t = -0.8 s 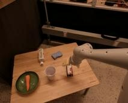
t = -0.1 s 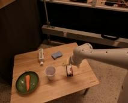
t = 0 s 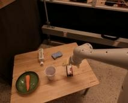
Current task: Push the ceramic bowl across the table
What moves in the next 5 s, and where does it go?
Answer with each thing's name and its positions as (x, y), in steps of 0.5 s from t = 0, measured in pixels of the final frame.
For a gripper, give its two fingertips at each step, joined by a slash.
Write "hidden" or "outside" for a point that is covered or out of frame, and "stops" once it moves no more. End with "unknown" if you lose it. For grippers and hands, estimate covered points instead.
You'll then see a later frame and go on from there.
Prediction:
robot's right gripper: (63, 65)/(76, 65) (63, 65)/(76, 65) (63, 65)/(76, 65) (62, 64)/(76, 64) (56, 57)/(71, 56) (38, 58)/(49, 53) (31, 64)/(38, 59) (30, 65)/(37, 60) (24, 72)/(31, 66) (26, 77)/(31, 71) (29, 80)/(33, 74)

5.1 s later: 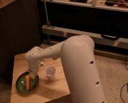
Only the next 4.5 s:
green ceramic bowl: (27, 83) (27, 83) (31, 80) (35, 76) (38, 72) (41, 69) (46, 67) (52, 66) (58, 65) (62, 66)
orange carrot: (28, 82) (28, 82) (31, 80) (35, 76) (38, 72) (41, 68) (46, 67) (51, 66) (57, 65) (62, 67)
red and white box: hidden hidden hidden hidden hidden hidden hidden hidden (69, 69) (74, 70)
robot's right gripper: (30, 80)/(34, 74) (31, 81)/(34, 75) (33, 78)/(36, 72) (35, 73)/(38, 68) (38, 68)/(42, 64) (43, 66)/(47, 62) (49, 66)/(53, 62) (55, 67)/(59, 63) (61, 69)/(65, 65) (69, 70)/(74, 66)

